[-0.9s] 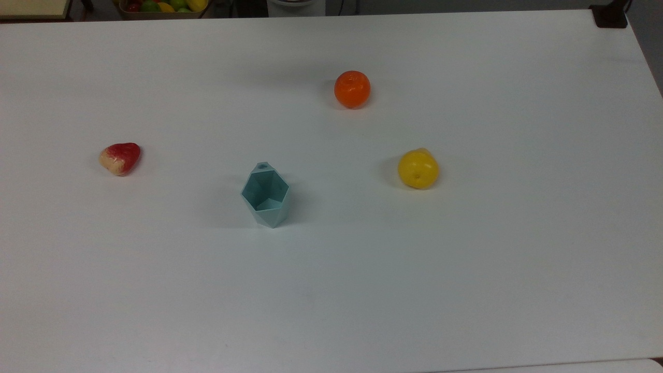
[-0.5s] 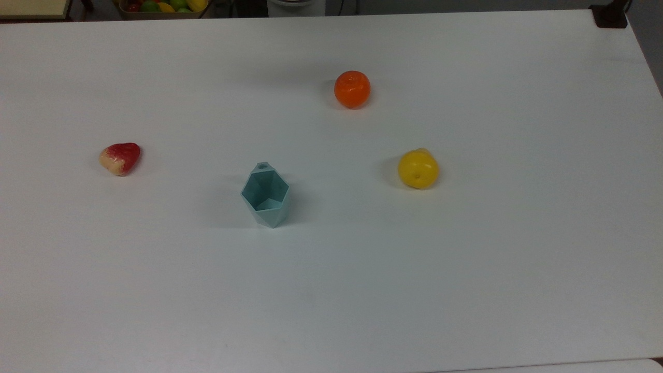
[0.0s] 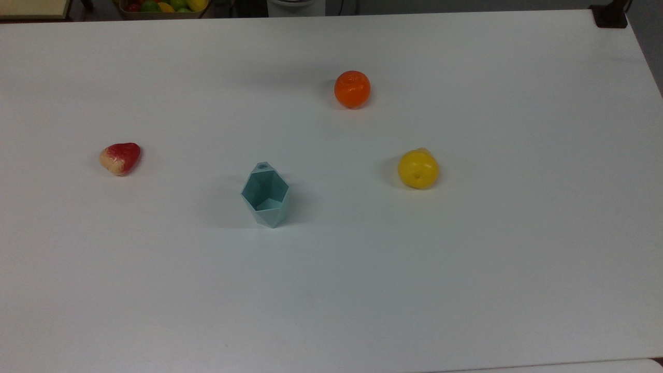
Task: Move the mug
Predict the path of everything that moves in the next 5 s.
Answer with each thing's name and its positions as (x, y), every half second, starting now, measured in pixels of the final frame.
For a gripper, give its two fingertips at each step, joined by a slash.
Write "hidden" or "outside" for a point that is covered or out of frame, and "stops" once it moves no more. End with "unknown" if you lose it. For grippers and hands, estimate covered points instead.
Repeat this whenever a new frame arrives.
gripper: outside/(228, 3) (173, 11)/(230, 20) (197, 49)/(253, 57) (216, 67)/(270, 73) (220, 69)/(274, 75) (228, 83)/(279, 89) (239, 119)/(286, 123) (245, 155)/(281, 158) (248, 166)/(278, 168) (250, 169)/(271, 170) (254, 170)/(266, 170)

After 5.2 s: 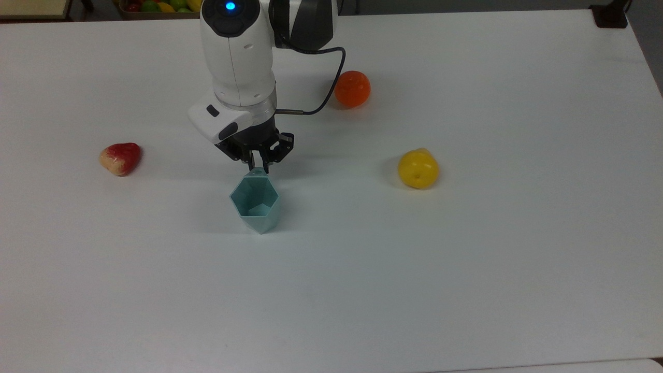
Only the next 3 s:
teal hexagonal mug: (256, 200) (255, 201) (259, 179) (327, 150) (367, 140) (372, 142) (373, 143)
gripper: (255, 170)/(266, 170) (254, 169)/(265, 170) (255, 147)/(267, 147) (329, 112)/(340, 110) (353, 112)/(364, 110) (359, 114)/(370, 112) (347, 113)/(379, 109)

